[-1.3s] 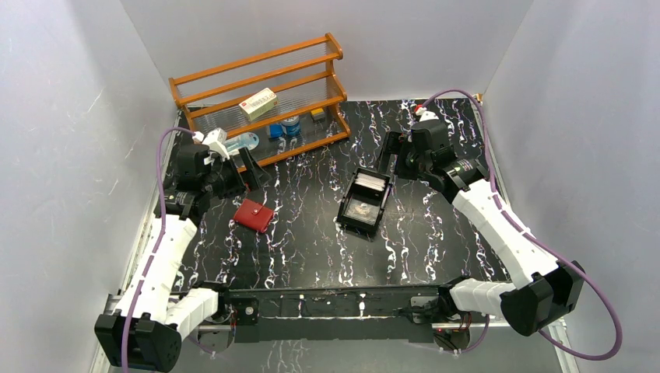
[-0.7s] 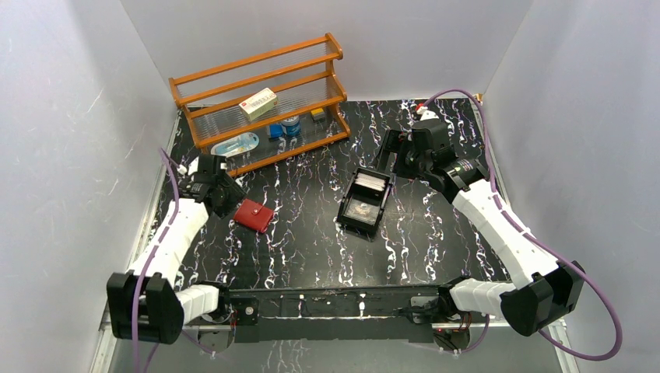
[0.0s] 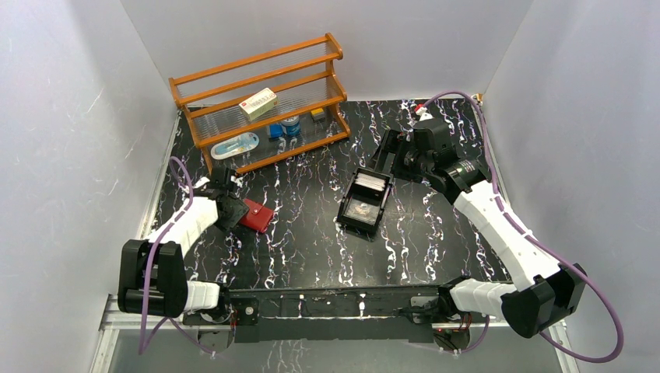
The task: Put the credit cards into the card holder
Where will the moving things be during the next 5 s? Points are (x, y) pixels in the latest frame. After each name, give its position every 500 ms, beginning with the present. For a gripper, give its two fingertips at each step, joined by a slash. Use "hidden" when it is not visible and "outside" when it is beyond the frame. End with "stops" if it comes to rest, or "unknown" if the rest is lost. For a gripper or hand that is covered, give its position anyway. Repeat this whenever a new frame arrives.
red card holder: (254, 215) (267, 219) (280, 223) (294, 227) (302, 227) stops
robot's left gripper: (232, 227)/(241, 216) (248, 216)/(249, 215) (277, 218)/(278, 217) (285, 223)/(286, 222) (286, 222)/(288, 221) (288, 224)/(289, 223) (288, 226)/(289, 225) (289, 228)/(290, 226) (289, 227)/(290, 226) (288, 228)/(289, 227) (276, 219)/(287, 212)
robot's right gripper: (368, 164)/(393, 170) (349, 178)/(370, 183) (316, 208)/(327, 208) (296, 228)/(304, 227) (298, 223)/(306, 222) (311, 218)/(311, 218) (307, 218)/(311, 217) (300, 216)/(309, 213) (306, 217)/(308, 216) (314, 217)/(314, 217) (311, 211)/(311, 211)

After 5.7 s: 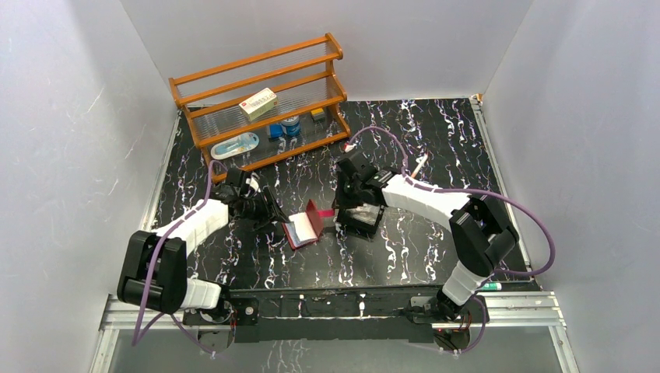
red card holder: (305, 226) (308, 225) (299, 232) (309, 248) (321, 254) (328, 254) (334, 252) stops
robot's left gripper: (277, 229)/(288, 221) (282, 234)/(290, 228) (275, 224)/(284, 218) (278, 235)/(288, 229) (287, 248)/(297, 242) (299, 254)/(308, 247) (309, 248)/(314, 241) (315, 253)/(320, 248) (315, 243)/(318, 241) (310, 243)/(311, 243) (309, 242)/(310, 242)
robot's right gripper: (333, 206)/(333, 206) (338, 207)/(338, 207) (318, 227)/(318, 227) (340, 246)/(340, 246) (355, 255)/(355, 255) (359, 257)/(359, 257) (359, 257)/(359, 257) (359, 258)/(359, 258) (354, 253)/(360, 253) (331, 236)/(342, 238) (315, 232)/(325, 233)

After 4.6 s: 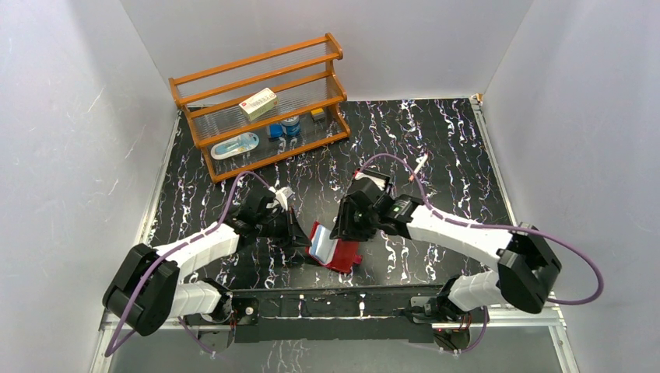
robot's right gripper: (331, 236)/(342, 238) (314, 232)/(325, 233) (315, 240)/(326, 241) (324, 243)/(333, 244) (342, 252)/(349, 252) (342, 251)/(349, 251) (341, 239)/(352, 237) (351, 198)/(362, 193) (361, 195)/(371, 190) (360, 202)/(369, 193) (366, 199)/(373, 187)

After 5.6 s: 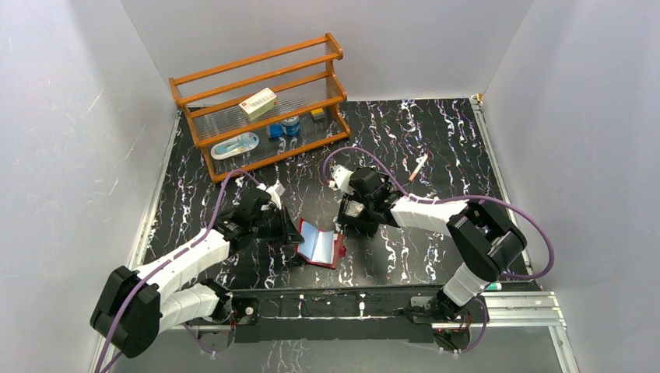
black credit card: (360, 210) (360, 210) (359, 210) (358, 209) (358, 208) (358, 207) (358, 206) (358, 204) (358, 203) (357, 199) (357, 194)
black card tray: (365, 202) (365, 202) (365, 201) (365, 201) (365, 199) (365, 197) (365, 195) (365, 193) (366, 193) (366, 189) (367, 183)
robot's right gripper: (371, 190)/(375, 183) (370, 188)/(373, 183) (366, 191)/(371, 181) (368, 187)/(371, 180) (369, 183)/(370, 180) (370, 182)/(371, 182) (373, 180)/(373, 180) (369, 186)/(374, 176) (372, 179)/(374, 176) stops

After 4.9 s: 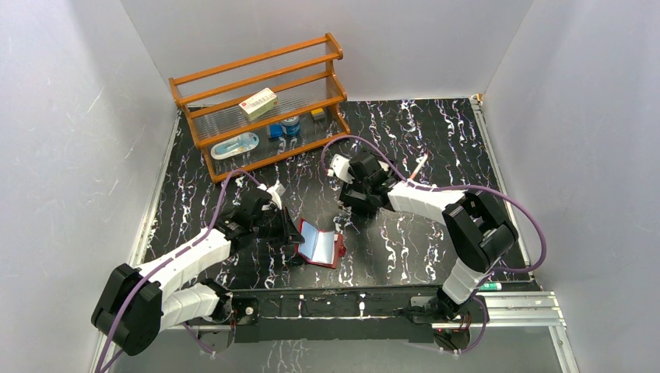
black credit card: (357, 195) (358, 193) (357, 187) (345, 176) (324, 218) (316, 235) (320, 243) (319, 246) stops
robot's left gripper: (302, 240)/(304, 239) (302, 240)/(304, 240) (296, 242)/(298, 241) (299, 246)/(301, 244) (297, 249)/(299, 248) (296, 252)/(299, 250) (292, 258)/(297, 254) stops
robot's right gripper: (372, 178)/(372, 178) (372, 176)/(372, 176) (369, 178)/(369, 178) (351, 180)/(351, 180) (325, 224)/(325, 224) (323, 235)/(323, 235) (327, 244)/(327, 244) (326, 248)/(326, 248) stops

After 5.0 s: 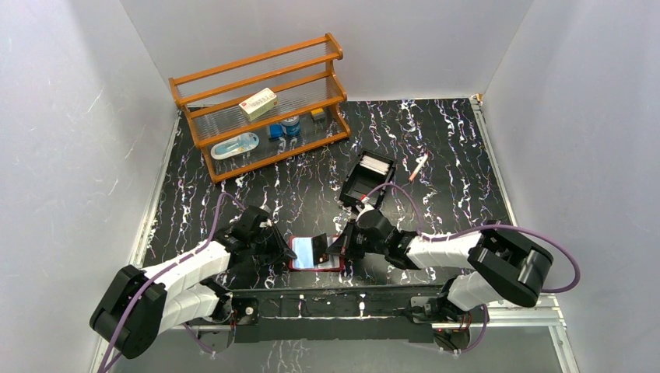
robot's left gripper: (293, 257)/(296, 256) (293, 258)/(297, 255) (294, 257)/(299, 253) (297, 255)/(302, 252) (298, 255)/(304, 252) (301, 254)/(303, 253) (304, 253)/(309, 250) (310, 249)/(312, 248) stops
robot's right gripper: (327, 250)/(327, 250) (327, 253)/(327, 253) (327, 253)/(329, 254) (317, 252)/(319, 252) (312, 252)/(319, 252) (321, 251)/(328, 251) (325, 251)/(331, 251) (327, 251)/(327, 251) (322, 253)/(323, 253) (319, 253)/(319, 253) (317, 254)/(318, 254)

